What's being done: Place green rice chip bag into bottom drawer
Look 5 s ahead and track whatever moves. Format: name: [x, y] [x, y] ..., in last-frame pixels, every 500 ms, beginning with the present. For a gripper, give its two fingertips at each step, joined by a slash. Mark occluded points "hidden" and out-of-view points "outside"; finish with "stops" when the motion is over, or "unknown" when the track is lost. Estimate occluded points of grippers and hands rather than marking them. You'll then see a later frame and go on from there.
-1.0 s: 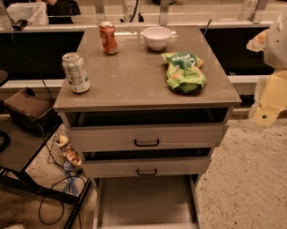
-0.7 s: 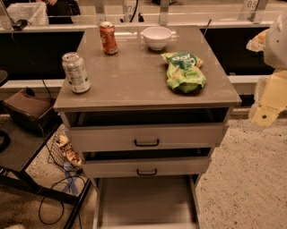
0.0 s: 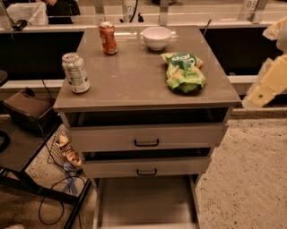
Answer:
robot gripper with yellow fingers: [247, 106]/[264, 34] [243, 86]/[259, 43] [239, 66]/[254, 52] [220, 62]/[235, 52] [200, 52]/[213, 47] [179, 59]/[191, 52] [165, 70]/[177, 60] [162, 78]/[174, 66] [164, 76]/[172, 68] [168, 73]/[171, 68] [171, 68]/[174, 64]

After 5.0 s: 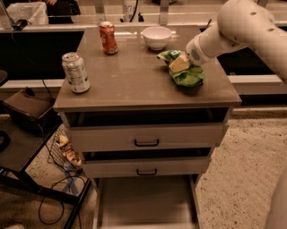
green rice chip bag: [183, 68] [207, 74] [238, 106] [258, 154] [261, 169] [227, 184] [196, 194] [184, 196] [180, 199] [179, 203] [177, 206]
robot gripper with yellow fingers: [171, 68]/[174, 64] [193, 74]/[197, 68] [222, 104]/[225, 97] [243, 152]/[246, 141] [247, 166]/[250, 155] [216, 182]/[219, 173] [189, 193]/[191, 186] [178, 194]/[181, 188] [174, 195]/[177, 190] [174, 200]/[176, 195] [172, 203]/[174, 198]

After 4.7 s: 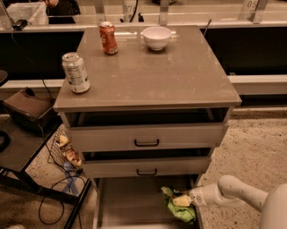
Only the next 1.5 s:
green rice chip bag: [178, 205] [177, 206] [175, 208] [174, 208]
robot gripper with yellow fingers: [174, 202]/[175, 197] [172, 203]/[173, 198] [170, 204]/[172, 199] [169, 205]/[170, 200]

